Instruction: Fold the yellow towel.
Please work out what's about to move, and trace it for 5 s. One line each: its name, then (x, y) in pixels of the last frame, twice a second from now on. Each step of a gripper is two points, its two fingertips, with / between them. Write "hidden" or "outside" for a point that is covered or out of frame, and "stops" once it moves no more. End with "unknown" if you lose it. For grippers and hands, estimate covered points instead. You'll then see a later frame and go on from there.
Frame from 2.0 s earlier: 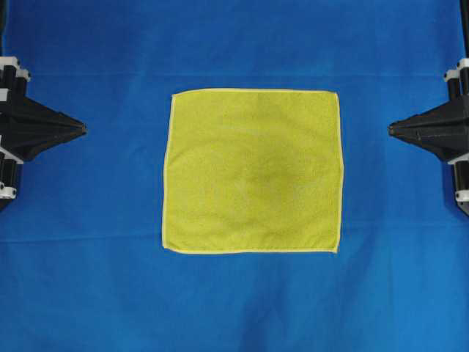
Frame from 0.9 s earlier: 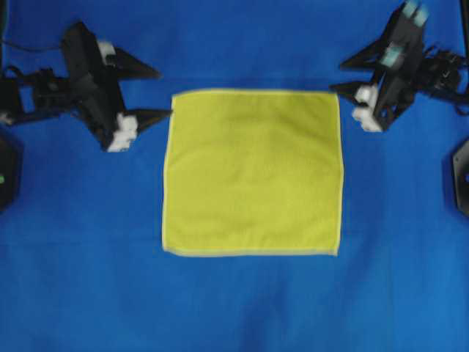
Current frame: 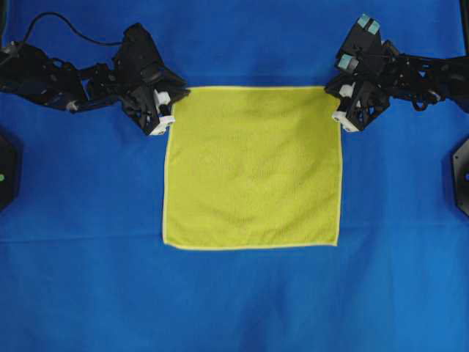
yellow towel: (252, 168) (253, 164) (254, 156) (254, 178) (254, 195) (253, 199) (254, 201) (256, 203) (256, 203) (256, 202) (258, 198)
robot's left gripper: (182, 81)/(189, 94) (184, 87)/(186, 92) (184, 73)/(186, 78) (179, 131)/(180, 137) (171, 207)/(170, 213) (175, 216)/(175, 222) (174, 206)/(170, 245) (182, 167)/(183, 204) (177, 153)/(181, 187) (177, 150)/(181, 181) (174, 164)/(175, 169)
robot's right gripper: (326, 96)/(334, 83) (327, 94)/(333, 83) (331, 77)/(338, 66) (332, 114)/(337, 102) (336, 194)/(339, 180) (337, 207)/(340, 194) (331, 233)/(337, 192) (324, 195)/(335, 155) (327, 180)/(341, 144) (329, 174)/(344, 138) (337, 162)/(341, 150)

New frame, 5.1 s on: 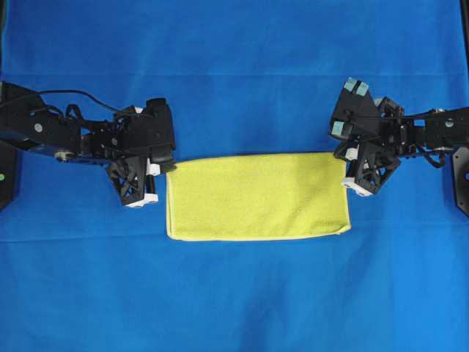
yellow towel: (258, 197) (262, 172) (270, 160) (283, 142) (284, 132) (298, 134) (315, 142) (295, 146) (274, 150) (269, 153) (261, 155)
robot's left gripper: (175, 164)/(175, 169) (176, 154)/(176, 160) (173, 161)/(173, 167) (227, 216)/(225, 224) (288, 241)/(286, 249) (301, 245)/(299, 252) (356, 259)/(354, 266) (308, 249)/(307, 255) (243, 242)/(242, 249) (238, 244)/(237, 251) (244, 225)/(231, 272)
robot's right gripper: (337, 161)/(342, 150) (348, 142)/(353, 130) (355, 135)/(360, 122) (332, 66)/(340, 54) (282, 27)/(289, 15) (286, 29)/(294, 17) (341, 38)/(350, 26) (310, 50)/(318, 38) (253, 49)/(259, 37) (250, 55)/(256, 43) (246, 70)/(267, 32)

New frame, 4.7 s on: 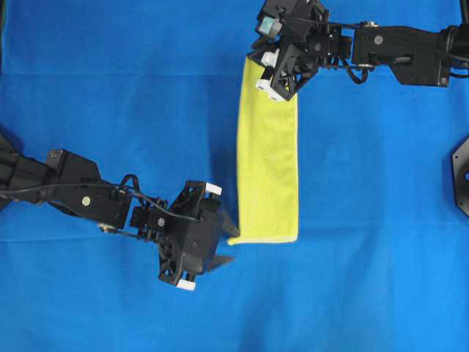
yellow towel: (267, 154) (257, 155) (247, 158) (245, 159) (245, 159) (245, 159) (245, 159) (245, 159) (246, 158) (250, 151) (254, 136)
robot's left gripper: (241, 233)/(233, 263) (231, 221)/(217, 268) (203, 207)/(188, 256) (183, 152)/(177, 204) (181, 127)/(180, 177) (178, 116)/(178, 167) (191, 65)/(203, 109) (215, 51)/(232, 87) (221, 59)/(229, 75) (225, 66)/(228, 71) (222, 34)/(226, 39)
robot's right gripper: (245, 64)/(260, 36) (253, 72)/(273, 33) (301, 96)/(319, 53) (339, 123)/(349, 78) (327, 121)/(337, 75) (319, 119)/(330, 73) (296, 93)/(316, 54) (282, 93)/(303, 60) (282, 94)/(295, 71) (283, 85)/(290, 73) (288, 51)/(296, 40)

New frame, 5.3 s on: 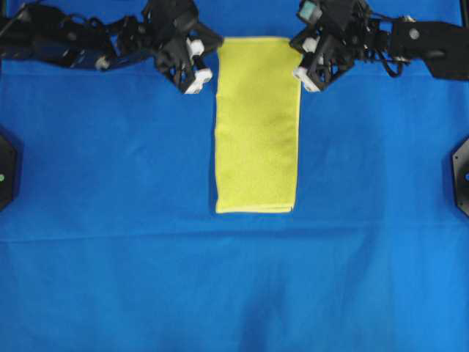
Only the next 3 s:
yellow towel: (257, 125) (257, 150) (256, 167) stops
robot's left gripper: (222, 36)/(225, 42) (215, 112)/(216, 120) (210, 183)/(210, 191) (214, 189)/(214, 197) (217, 176)/(215, 211) (193, 158)/(189, 199) (110, 131)/(104, 176)
robot's right gripper: (290, 50)/(298, 38) (296, 119)/(301, 104) (294, 185)/(297, 171) (292, 192)/(294, 178) (285, 213)/(292, 172) (296, 195)/(303, 147) (355, 172)/(357, 117)

